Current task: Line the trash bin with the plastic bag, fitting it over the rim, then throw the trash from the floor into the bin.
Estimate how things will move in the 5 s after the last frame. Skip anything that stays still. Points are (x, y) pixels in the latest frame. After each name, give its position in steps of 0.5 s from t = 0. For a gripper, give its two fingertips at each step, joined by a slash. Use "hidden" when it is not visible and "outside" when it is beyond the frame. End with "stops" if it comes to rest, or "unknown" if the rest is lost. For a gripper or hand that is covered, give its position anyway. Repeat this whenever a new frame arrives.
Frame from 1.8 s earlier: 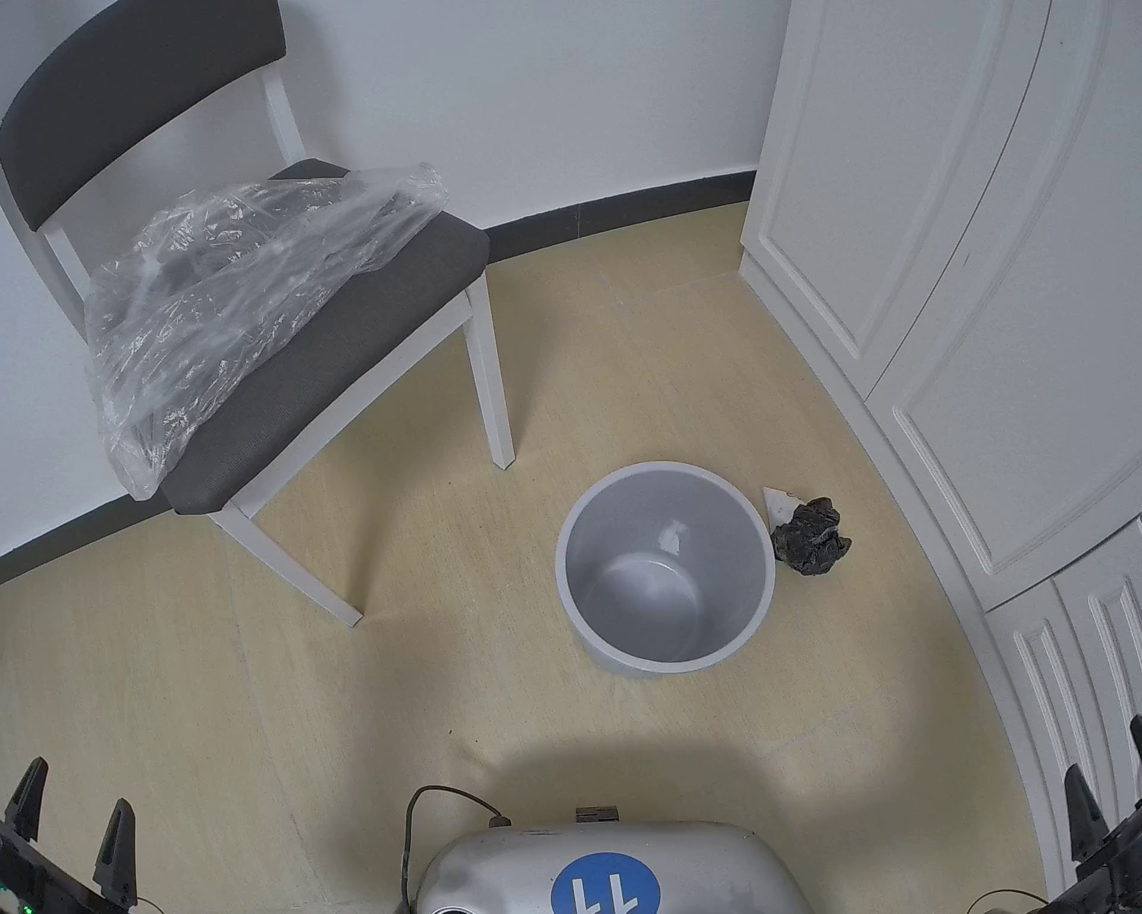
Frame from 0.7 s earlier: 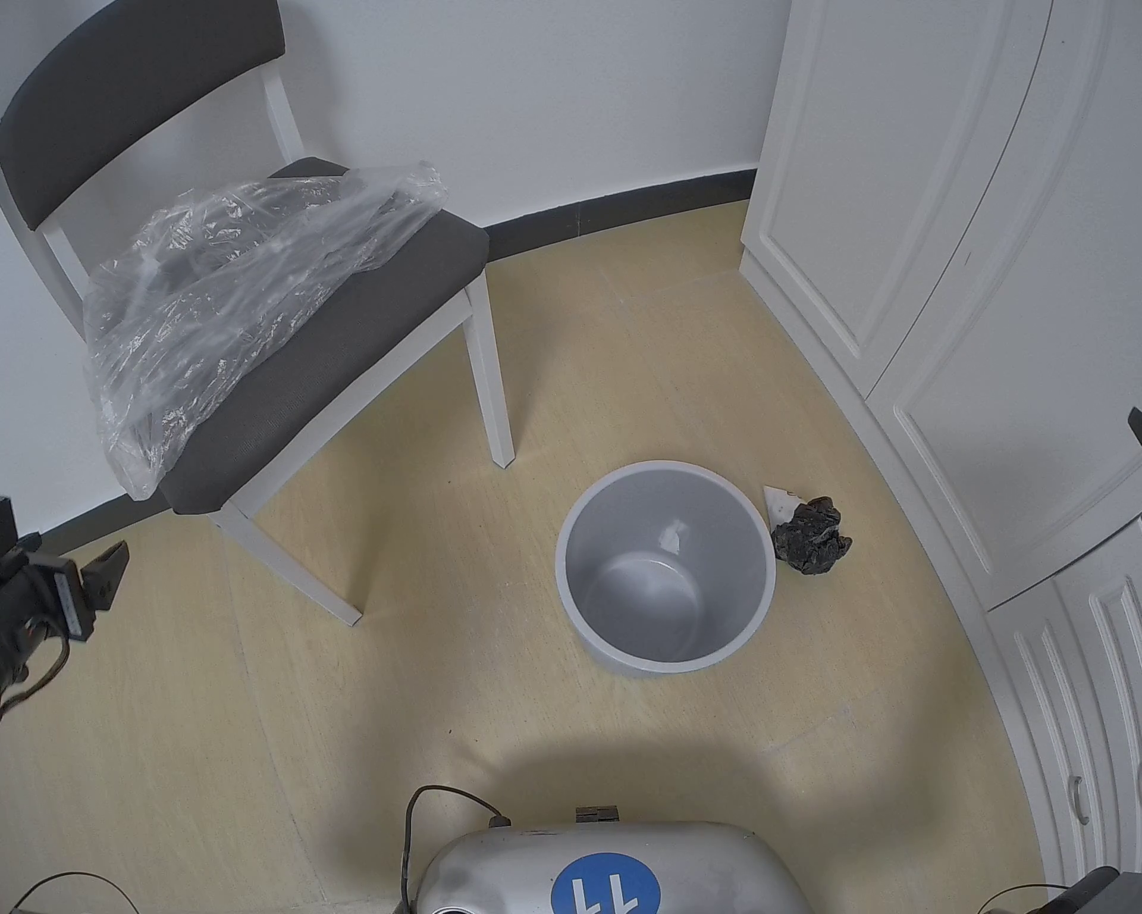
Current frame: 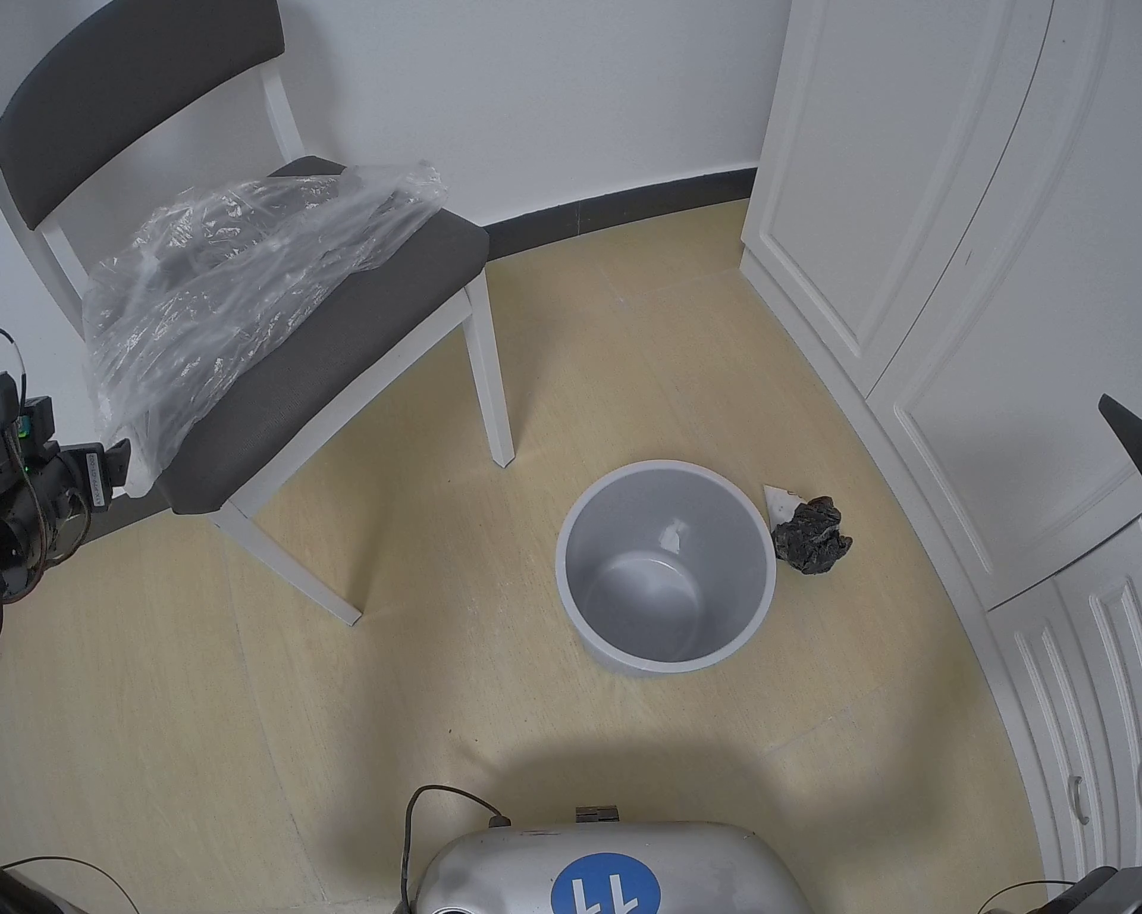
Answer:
clear plastic bag: (235, 302) (235, 296) (241, 301) (250, 305) (278, 312) (336, 363) (394, 414) (441, 450) (442, 426) (444, 402) (440, 392)
robot's left gripper: (46, 456)/(124, 447) (46, 423)/(123, 407) (96, 425)/(100, 424) (115, 407)/(119, 407) (164, 345)/(169, 344) (219, 259)/(225, 259) (302, 335)/(309, 340) (288, 298)/(294, 305) (302, 196)/(307, 203) (307, 185)/(312, 191) (297, 149)/(301, 154)
robot's right gripper: (1106, 402)/outside (1105, 402)/outside (1103, 402)/outside (1085, 411)/(1127, 439) (1008, 411)/(1057, 451) (932, 487)/(994, 508) (916, 521)/(980, 532) (872, 587)/(941, 581) (842, 631)/(914, 616) (802, 574)/(867, 578) (798, 537)/(846, 562)

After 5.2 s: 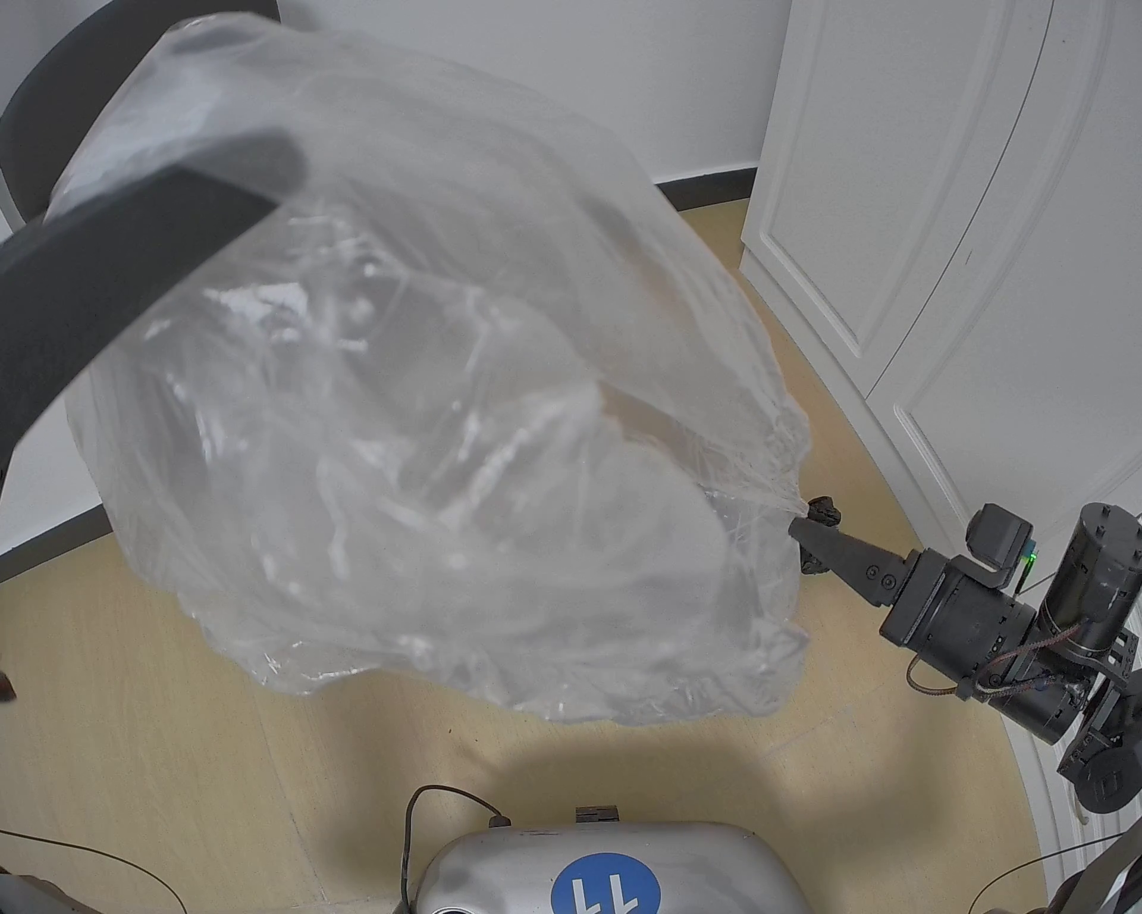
clear plastic bag: (437, 391) (457, 403) (478, 416) (501, 452) (560, 484) (611, 484) (631, 508) (638, 550) (645, 591) (648, 619) (646, 627)
robot's left gripper: (301, 153)/(305, 158) (310, 139)/(314, 143) (340, 158)/(346, 164) (343, 261)/(349, 273) (339, 379)/(346, 389) (365, 447)/(373, 455) (356, 489)/(363, 496) (327, 584)/(334, 589) (311, 604)/(318, 608) (303, 571)/(310, 575) (315, 567)/(322, 570)
robot's right gripper: (798, 529)/(843, 554) (783, 556)/(832, 578) (786, 554)/(832, 574) (812, 565)/(814, 566) (835, 518)/(837, 519) (896, 445)/(897, 447) (902, 480)/(905, 480) (946, 547)/(949, 546) (982, 563)/(986, 562) (994, 583)/(997, 581) (998, 593)/(1001, 591)

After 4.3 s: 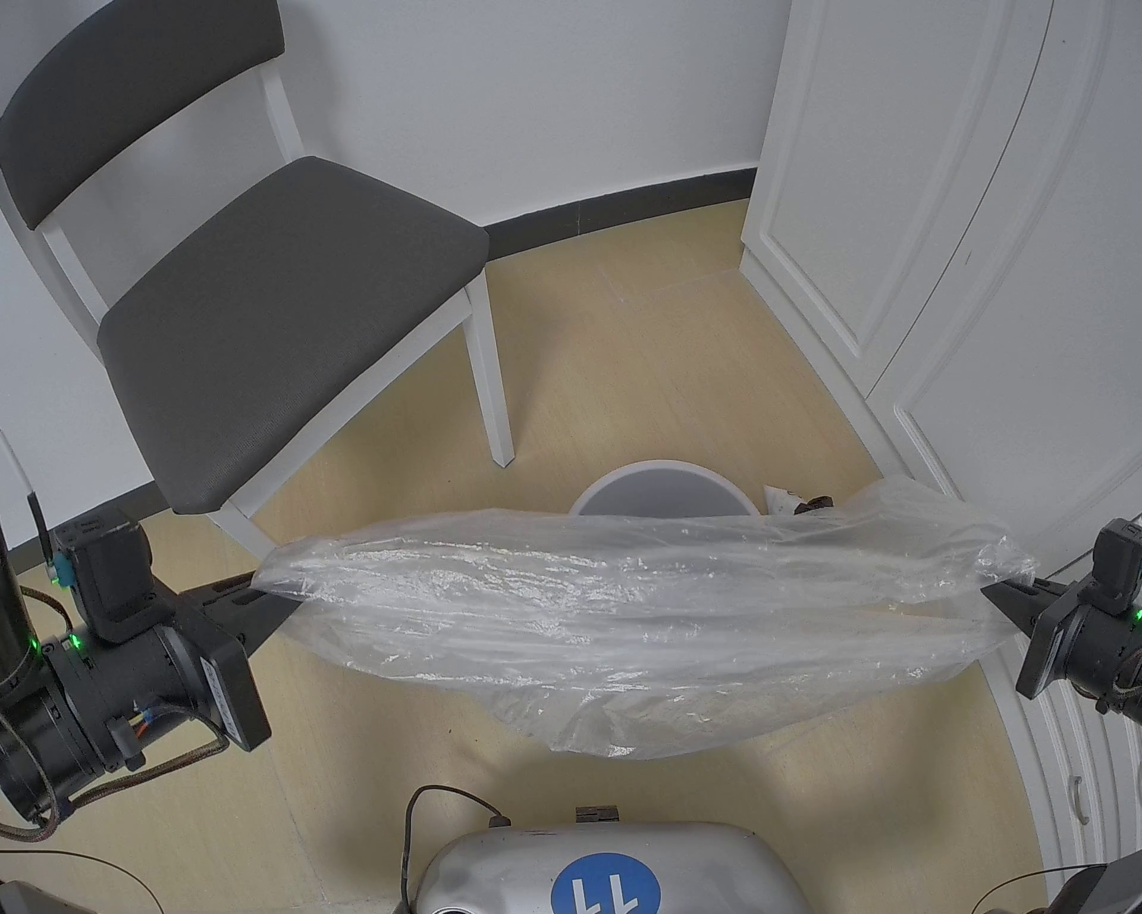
clear plastic bag: (649, 616) (647, 624) (644, 632) (643, 640) (647, 643) (654, 644) (672, 636) (694, 616) (706, 592) (701, 565) (688, 542)
robot's left gripper: (302, 576)/(309, 579) (316, 544)/(323, 547) (294, 579)/(300, 582) (274, 587)/(280, 590) (260, 579)/(266, 581) (291, 595)/(296, 597) (350, 605)/(356, 608) (449, 595)/(456, 598) (526, 591)/(533, 594) (595, 540)/(602, 542) (630, 511)/(637, 511)
robot's right gripper: (988, 579)/(992, 577) (995, 587)/(998, 585) (1008, 602)/(1012, 600) (1017, 604)/(1021, 601) (1026, 605)/(1030, 603) (1017, 615)/(1021, 612) (996, 636)/(1000, 633) (972, 612)/(976, 609) (905, 580)/(909, 578) (836, 559)/(840, 558) (794, 526)/(798, 526)

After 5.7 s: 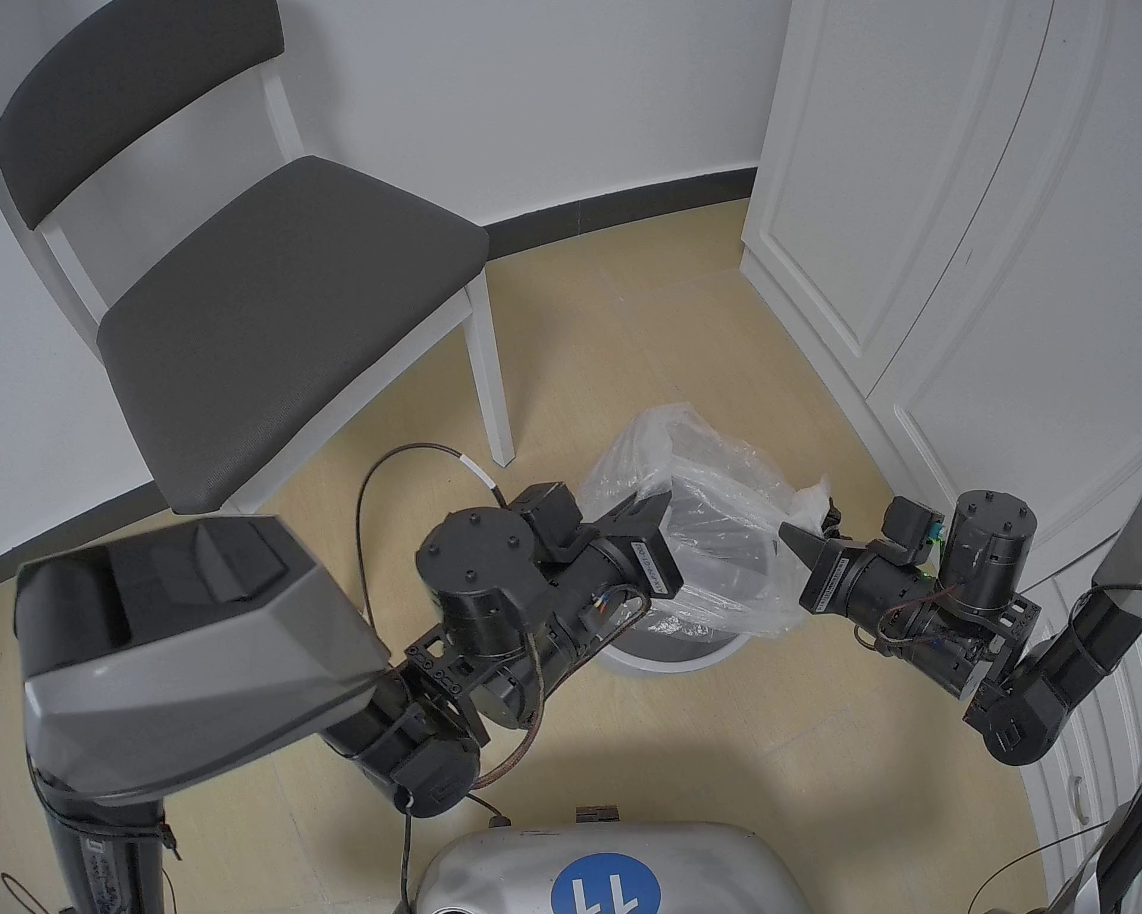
clear plastic bag: (694, 528) (691, 537) (687, 546) (680, 548) (672, 540) (666, 538) (663, 545) (662, 554) (661, 564) (661, 575) (665, 594)
robot's left gripper: (657, 492)/(663, 492) (647, 516)/(652, 515) (652, 547)/(657, 546) (622, 537)/(626, 536) (579, 503)/(583, 502) (583, 503)/(587, 502) (562, 526)/(566, 526) (471, 532)/(476, 534) (450, 541)/(455, 543) (467, 588)/(471, 590) (456, 613)/(460, 616)
robot's right gripper: (785, 530)/(788, 530) (784, 539)/(788, 539) (769, 562)/(772, 563) (721, 572)/(724, 573) (662, 529)/(665, 531) (674, 532)/(677, 533) (730, 556)/(733, 556) (822, 555)/(826, 553) (858, 582)/(861, 580) (859, 608)/(862, 606) (871, 625)/(874, 622)

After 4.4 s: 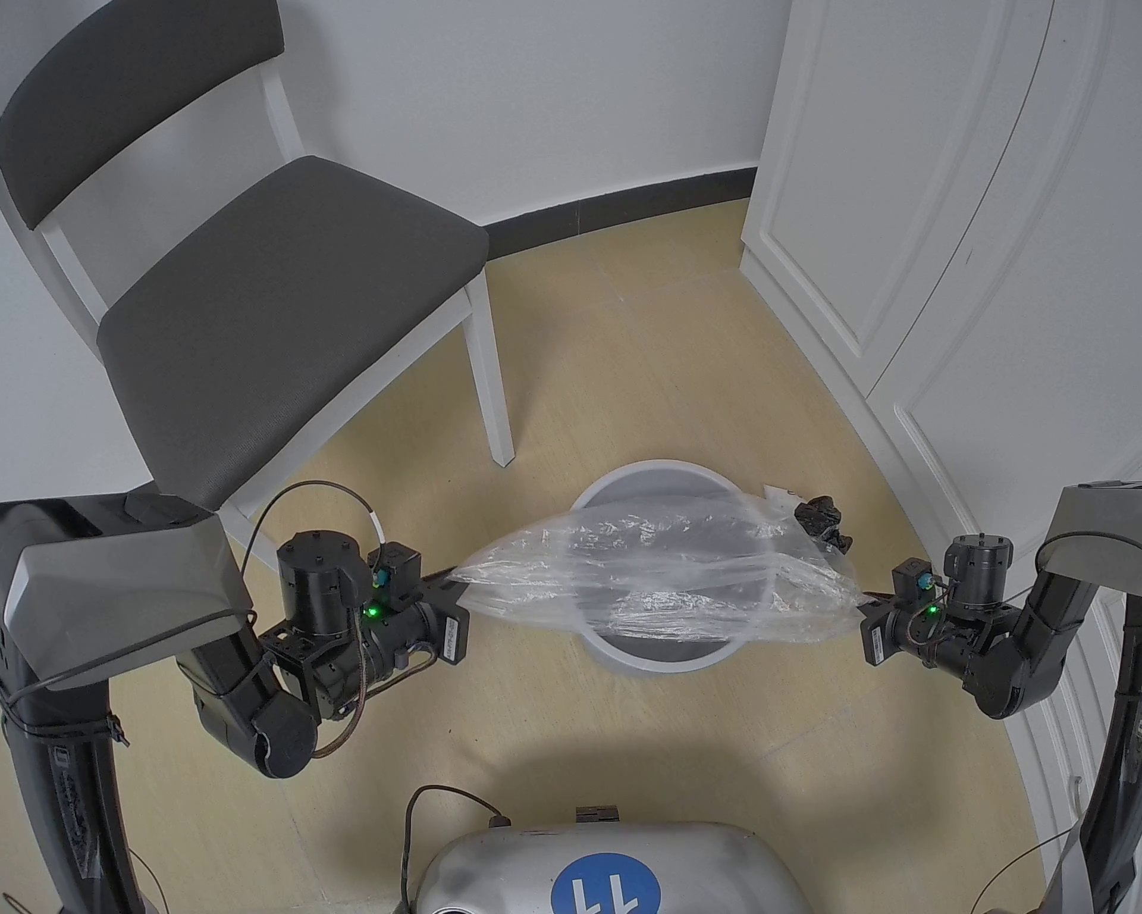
clear plastic bag: (660, 571) (664, 590) (668, 610) (668, 628) (664, 639) (667, 634) (668, 609) (665, 608) (667, 628) (664, 614) (668, 629)
robot's left gripper: (462, 576)/(466, 578) (458, 612)/(462, 614) (457, 643)/(461, 646) (472, 674)/(476, 677) (461, 707)/(465, 710) (475, 699)/(478, 702) (482, 637)/(486, 639) (480, 616)/(485, 618) (476, 659)/(480, 662) (488, 626)/(492, 628) (482, 612)/(487, 614)
robot's right gripper: (860, 601)/(863, 599) (868, 621)/(872, 619) (875, 640)/(878, 637) (864, 671)/(866, 668) (862, 688)/(865, 685) (858, 682)/(860, 679) (847, 635)/(850, 632) (830, 616)/(833, 614) (841, 646)/(844, 644) (832, 631)/(836, 629) (800, 663)/(860, 612)

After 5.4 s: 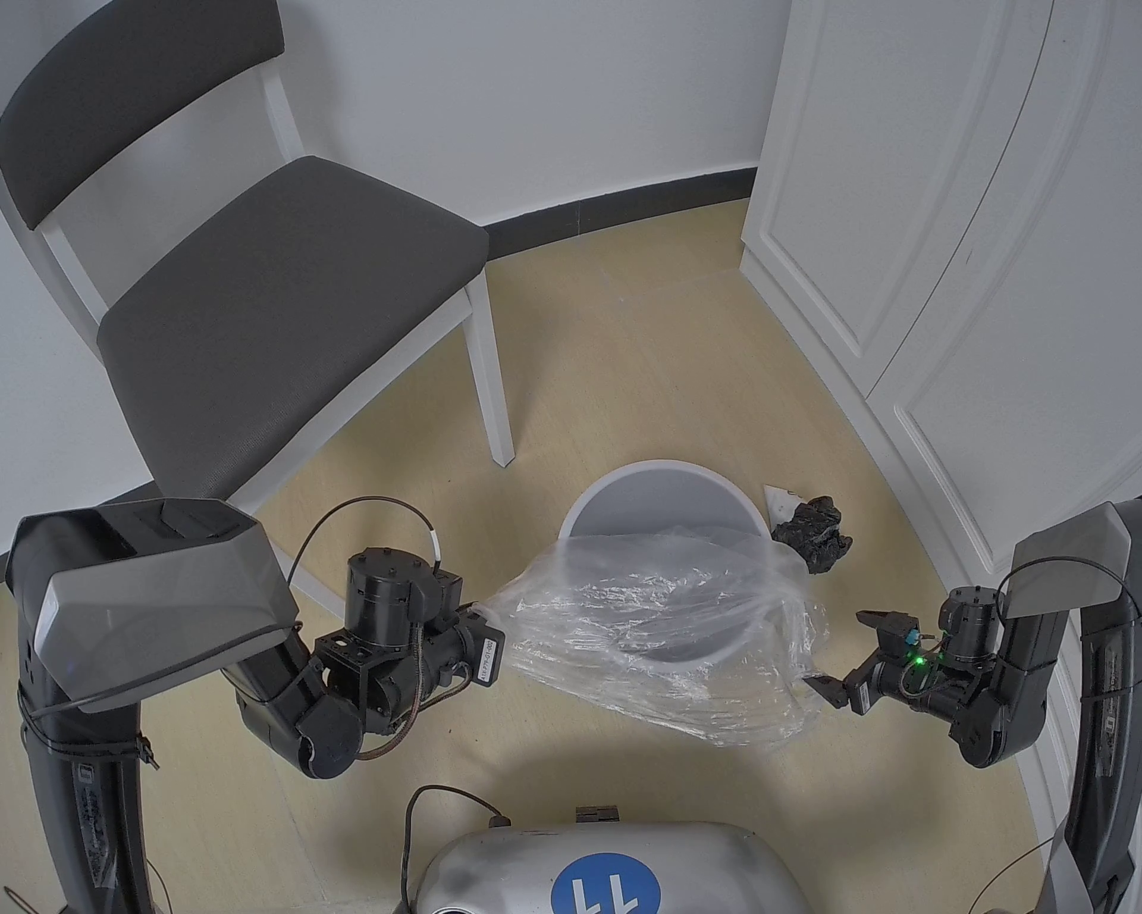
clear plastic bag: (669, 634) (674, 641) (673, 634) (661, 622) (660, 620) (660, 618) (660, 618) (656, 618) (651, 618) stops
robot's left gripper: (480, 611)/(484, 613) (476, 636)/(480, 637) (464, 638)/(468, 640) (447, 623)/(451, 625) (458, 612)/(463, 613) (461, 601)/(465, 603) (464, 595)/(469, 597) (458, 586)/(463, 588) (454, 583)/(459, 584) (459, 580)/(464, 581) (465, 588)/(470, 589)
robot's right gripper: (806, 673)/(859, 621) (837, 685)/(859, 643) (868, 687)/(882, 658) (882, 683)/(896, 656) (876, 653)/(901, 620) (876, 581)/(928, 545) (759, 576)/(832, 532) (690, 599)/(764, 530) (683, 597)/(751, 535) (637, 579)/(702, 530) (632, 572)/(699, 526)

